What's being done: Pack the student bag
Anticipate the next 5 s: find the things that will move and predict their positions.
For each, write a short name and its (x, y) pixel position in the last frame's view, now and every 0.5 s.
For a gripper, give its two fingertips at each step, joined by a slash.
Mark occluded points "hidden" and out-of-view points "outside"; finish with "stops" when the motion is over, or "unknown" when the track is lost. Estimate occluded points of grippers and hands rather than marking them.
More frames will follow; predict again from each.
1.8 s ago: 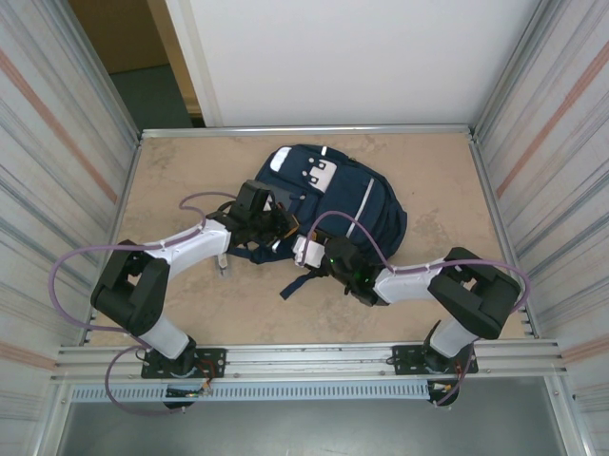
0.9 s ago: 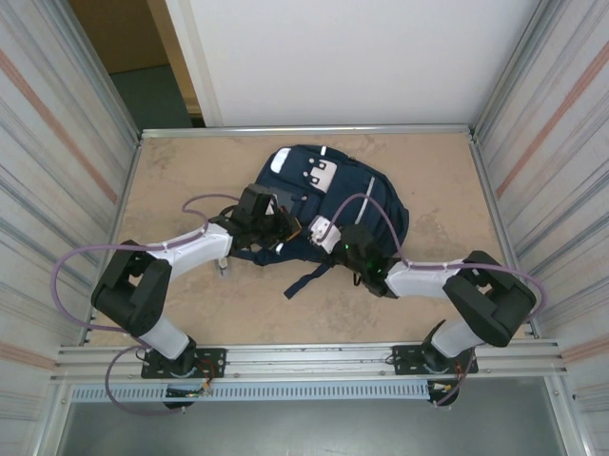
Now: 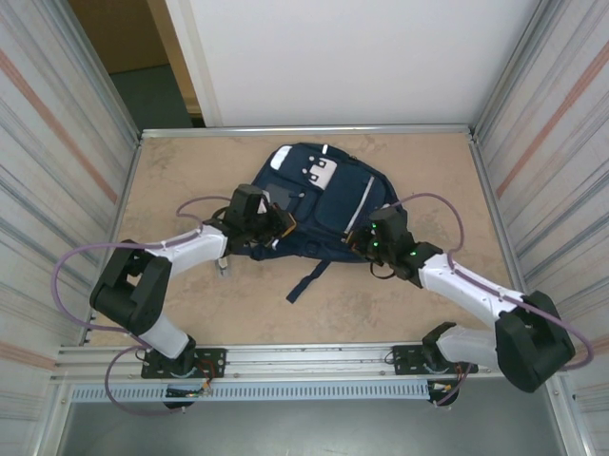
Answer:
navy blue backpack: (325, 203) (325, 199) (318, 201) (315, 201) (316, 193) (316, 188) (316, 194) (316, 196) (313, 197) stops
robot's left gripper: (293, 222)/(293, 222) (275, 192)/(275, 192) (251, 197)/(261, 183) (273, 229)/(285, 218) (273, 214)/(274, 213) (267, 190)/(273, 183) (249, 206)/(262, 194) (260, 226)/(272, 213) (263, 217)/(263, 217) (265, 217)/(265, 217) (255, 217)/(265, 210)
robot's right gripper: (351, 237)/(352, 238) (357, 232)/(358, 232) (310, 222)/(311, 222) (291, 226)/(292, 226) (321, 229)/(322, 228) (333, 216)/(333, 216) (304, 221)/(304, 221) (286, 231)/(286, 230) (296, 232)/(296, 231) (359, 218)/(359, 218) (367, 211)/(378, 211)

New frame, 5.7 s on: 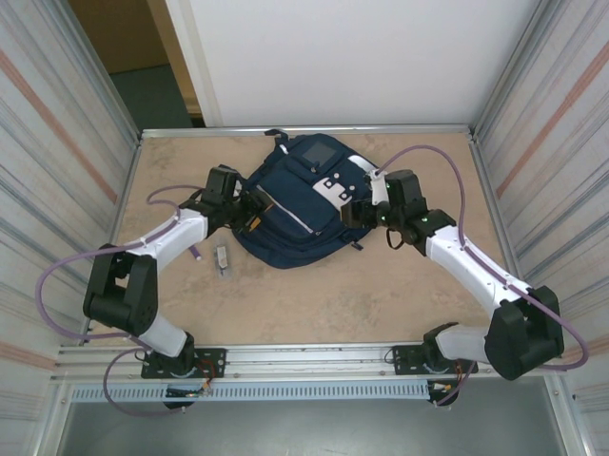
navy blue backpack: (307, 201) (306, 202) (305, 205) (305, 208) (311, 209) (322, 212) (325, 212) (327, 211) stops
robot's left gripper: (258, 218)/(270, 204) (264, 213)/(265, 212) (263, 206)/(263, 206) (265, 211)/(265, 211) (268, 214)/(268, 214) (280, 214)/(280, 214) (278, 221)/(283, 213) (285, 223)/(297, 223) (301, 245)/(310, 253) (298, 251)/(306, 261) (307, 239)/(312, 245)
robot's right gripper: (345, 207)/(367, 202) (331, 222)/(349, 209) (327, 246)/(336, 225) (322, 243)/(326, 231) (321, 240)/(322, 238) (310, 262)/(314, 259) (304, 260)/(311, 256) (320, 255)/(325, 230) (332, 248)/(331, 226) (329, 228)/(329, 227) (326, 224)/(326, 224)

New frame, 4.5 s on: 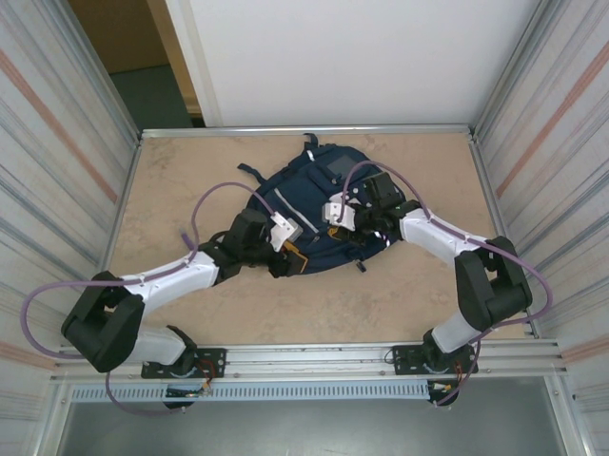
navy blue backpack: (326, 209) (327, 207) (328, 205) (327, 206) (331, 206) (334, 206) (334, 206) (336, 208) (340, 210) (344, 212) (346, 214)
robot's left gripper: (298, 251)/(306, 260) (307, 239)/(312, 245) (305, 231)/(305, 231) (267, 221)/(267, 221) (304, 239)/(304, 239) (313, 237)/(313, 237) (287, 225)/(287, 225) (280, 219)/(280, 219) (298, 232)/(298, 232) (281, 226)/(281, 227) (288, 223)/(288, 223)
robot's right gripper: (329, 228)/(329, 227) (326, 224)/(326, 224) (323, 219)/(323, 219) (322, 221)/(322, 221) (337, 220)/(340, 208) (322, 241)/(323, 226) (320, 227)/(320, 227) (320, 238)/(321, 225) (313, 237)/(320, 216) (332, 232)/(333, 231) (330, 253)/(339, 218)

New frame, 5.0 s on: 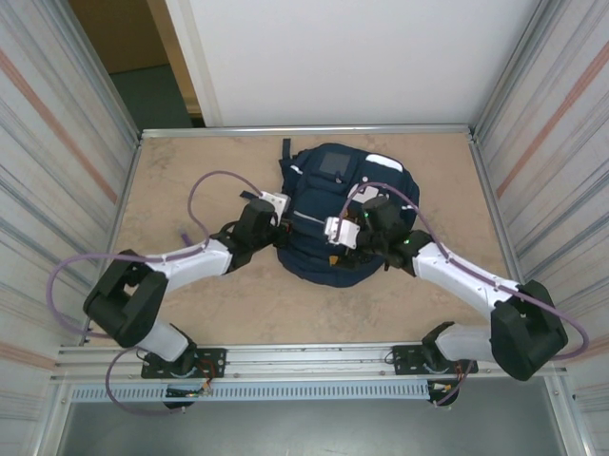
navy blue backpack: (346, 214) (352, 223) stops
small clear plastic case: hidden hidden hidden hidden (222, 258) (222, 258) (222, 258) (223, 260) (230, 259) (248, 248) (279, 241)
robot's left gripper: (288, 222)/(288, 222) (314, 242)/(314, 242) (314, 243)/(315, 243) (302, 228)/(302, 228) (279, 210)/(284, 211) (237, 229)/(259, 228) (210, 258)/(234, 251) (215, 267)/(232, 261) (221, 267)/(234, 262) (243, 247)/(254, 241) (272, 251)/(282, 247)
robot's right gripper: (331, 253)/(339, 218) (319, 238)/(332, 205) (335, 258)/(338, 240) (334, 247)/(334, 246) (332, 249)/(332, 247) (331, 243)/(332, 233) (336, 238)/(342, 215) (345, 200)/(374, 174) (347, 188)/(377, 183) (288, 220)/(312, 220) (272, 210)/(291, 218)

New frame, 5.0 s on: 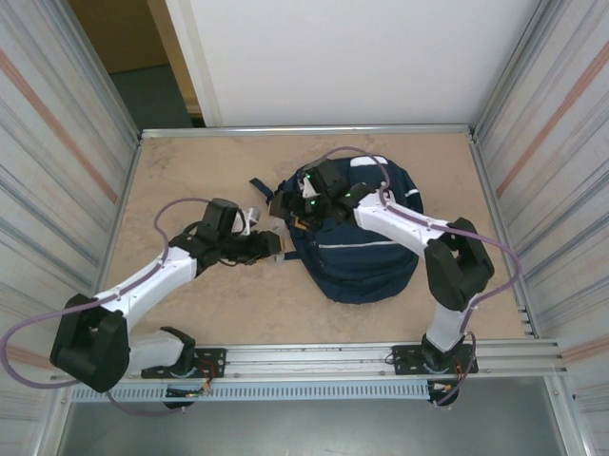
small clear plastic case: (279, 241) (290, 239) (321, 226) (355, 217) (388, 221) stops
robot's left gripper: (273, 251)/(282, 247) (286, 248)/(295, 245) (288, 240)/(299, 238) (340, 269)/(343, 292) (347, 242)/(347, 262) (348, 243)/(348, 263) (385, 207)/(395, 230) (377, 222)/(388, 236) (379, 223)/(387, 232) (377, 223)/(386, 233) (376, 225)/(385, 236)
robot's right gripper: (271, 210)/(291, 219) (277, 223)/(287, 229) (302, 217)/(307, 221) (373, 191)/(377, 196) (419, 199)/(422, 206) (409, 205)/(423, 222) (399, 199)/(414, 213) (395, 198)/(405, 208) (393, 201)/(400, 210) (386, 202)/(393, 209) (381, 203)/(385, 207)

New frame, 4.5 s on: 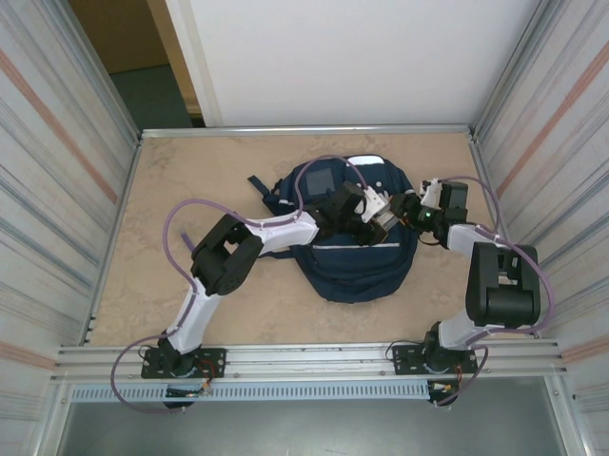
small clear plastic case: (387, 218) (388, 220) (389, 222) (390, 224) (401, 223) (406, 225) (392, 240) (366, 239) (356, 229) (355, 226) (349, 223)
robot's left gripper: (377, 223)/(386, 233) (376, 225)/(385, 236) (377, 228)/(384, 238) (366, 224)/(371, 244) (343, 243)/(344, 261) (342, 243)/(342, 245) (343, 210)/(343, 212) (352, 207)/(353, 208) stops
robot's right gripper: (386, 202)/(393, 209) (381, 203)/(385, 207) (374, 210)/(379, 213) (394, 208)/(397, 212) (412, 203)/(415, 208) (414, 206)/(417, 211) (409, 217)/(412, 221) (376, 219)/(379, 225) (366, 210)/(375, 223) (369, 224)/(377, 230) (363, 225)/(366, 227)

